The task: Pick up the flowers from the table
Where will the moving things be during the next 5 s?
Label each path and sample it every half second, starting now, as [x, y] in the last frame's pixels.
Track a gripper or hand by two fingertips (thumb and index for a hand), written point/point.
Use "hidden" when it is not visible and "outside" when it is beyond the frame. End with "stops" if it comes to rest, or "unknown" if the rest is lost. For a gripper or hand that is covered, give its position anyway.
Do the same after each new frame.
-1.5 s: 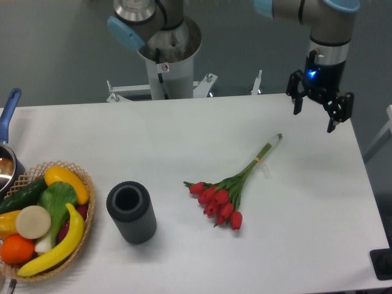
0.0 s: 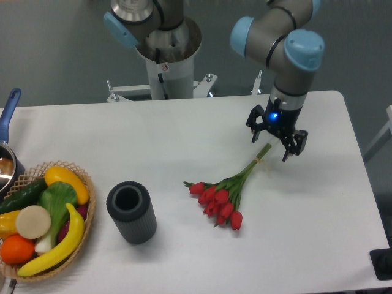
red tulip bouquet: [230, 189] [230, 189] [230, 189] [230, 189] [230, 189] [230, 189] [232, 188] [246, 189] [253, 178] [242, 164] [238, 155]
dark gray ribbed vase: [131, 213] [131, 213] [131, 213] [131, 213] [131, 213] [130, 212] [125, 203] stops
human hand: outside outside outside outside outside [126, 276]/[135, 257] [118, 261]/[126, 239] outside outside outside outside
gripper: [283, 158]/[255, 141] [270, 171]/[245, 153] [262, 174]/[237, 155] [259, 176]/[238, 159] [255, 177]/[241, 165] [252, 175]/[243, 168] [250, 173]/[245, 169] [269, 172]/[264, 169] [279, 157]/[273, 155] [260, 150]/[253, 147] [253, 150]/[246, 146]

